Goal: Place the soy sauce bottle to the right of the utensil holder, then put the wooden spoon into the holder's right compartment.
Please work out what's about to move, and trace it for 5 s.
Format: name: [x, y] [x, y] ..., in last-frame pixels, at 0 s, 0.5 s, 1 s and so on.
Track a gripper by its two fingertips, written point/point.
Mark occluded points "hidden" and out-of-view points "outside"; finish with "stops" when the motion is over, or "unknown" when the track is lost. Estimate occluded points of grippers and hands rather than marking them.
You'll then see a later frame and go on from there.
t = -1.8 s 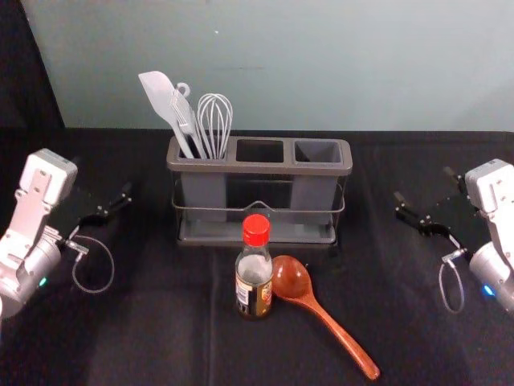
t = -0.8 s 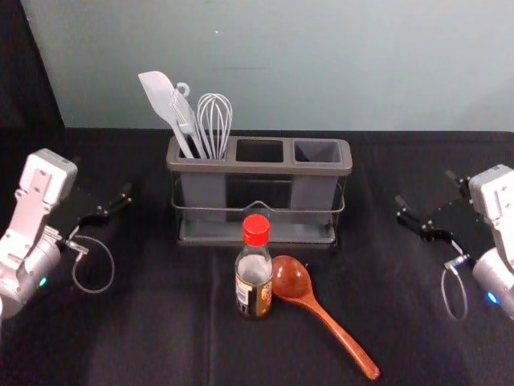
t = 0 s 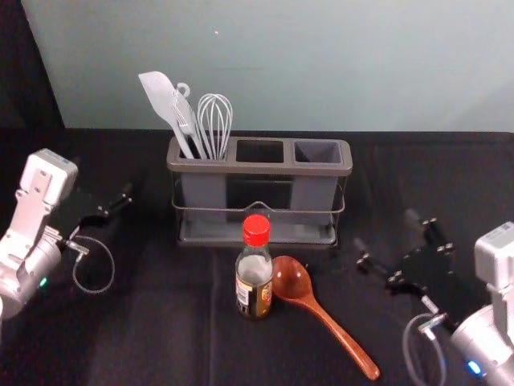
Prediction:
soy sauce bottle with red cap: [254, 269] [254, 269] [254, 269] [254, 269] [254, 269] [270, 255] [334, 240] [392, 223] [390, 205] [368, 191] [369, 189]
robot's right gripper: [363, 243]/[412, 214] [273, 267]/[321, 233] [229, 251]/[276, 215] [224, 243]/[269, 210] [234, 233]/[258, 216] [244, 217]/[264, 203] [320, 198]/[340, 186] [405, 183]/[425, 175] [382, 160]/[401, 151] [362, 152]/[379, 143] [364, 151]/[382, 142]

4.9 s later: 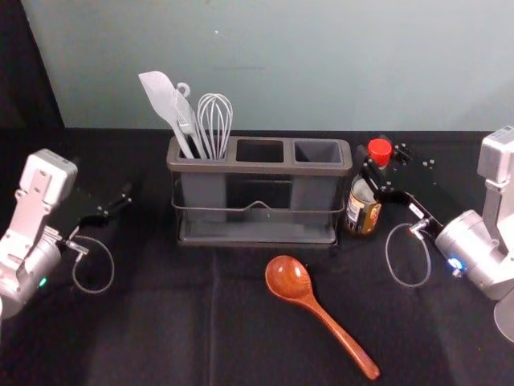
robot's right gripper: [364, 151]/[381, 142] [368, 151]/[385, 143] [373, 139]/[399, 127] [381, 135]/[433, 112] [333, 200]/[380, 171] [279, 258]/[322, 230] [277, 258]/[320, 230] [277, 264]/[320, 236] [273, 286]/[315, 257] [270, 291]/[311, 262] [267, 286]/[307, 259]

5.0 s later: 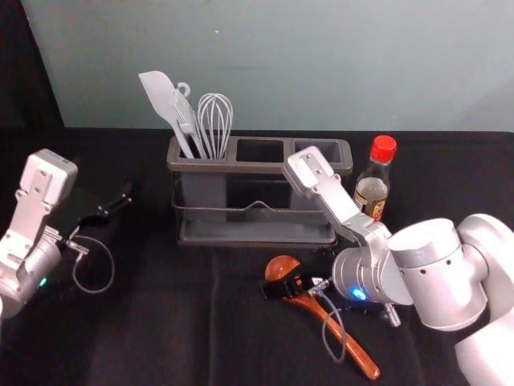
wooden spoon: [317, 310] [317, 310] [317, 310] [321, 309] [344, 297] [373, 271] [381, 256] [388, 240] [384, 198] [350, 99] [329, 51]
robot's right gripper: [267, 286]/[307, 259] [266, 291]/[306, 263] [266, 296]/[305, 268] [271, 291]/[305, 267] [295, 276]/[331, 250] [329, 235]/[370, 207] [347, 206]/[395, 176] [347, 206]/[395, 175] [339, 169]/[388, 137] [309, 60]/[360, 27] [293, 16]/outside

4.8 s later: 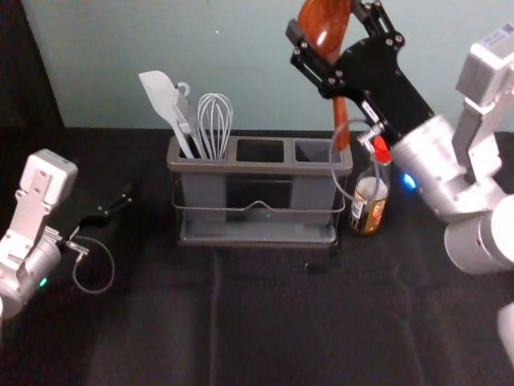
wooden spoon: [332, 58] [325, 40] [321, 56] [315, 99] [311, 129] [310, 140] [309, 145] [308, 152] stops
robot's right gripper: [296, 26]/outside [301, 6]/outside [297, 19]/[341, 3] [288, 62]/[329, 46] [285, 93]/[324, 76] [283, 104]/[322, 87] [283, 107]/[321, 90] [280, 104]/[326, 85] [308, 14]/outside outside [462, 46]/outside

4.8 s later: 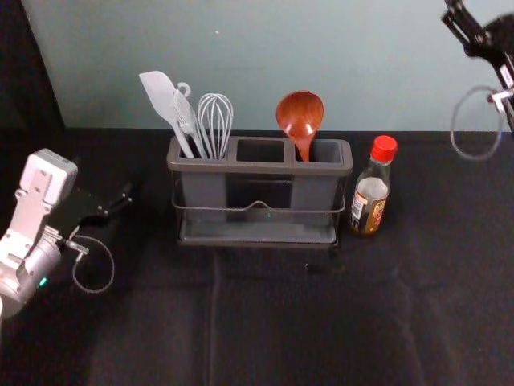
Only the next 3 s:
robot's right gripper: outside [453, 112]/[507, 98] [427, 151]/[476, 133] [414, 157]/[461, 137] stops

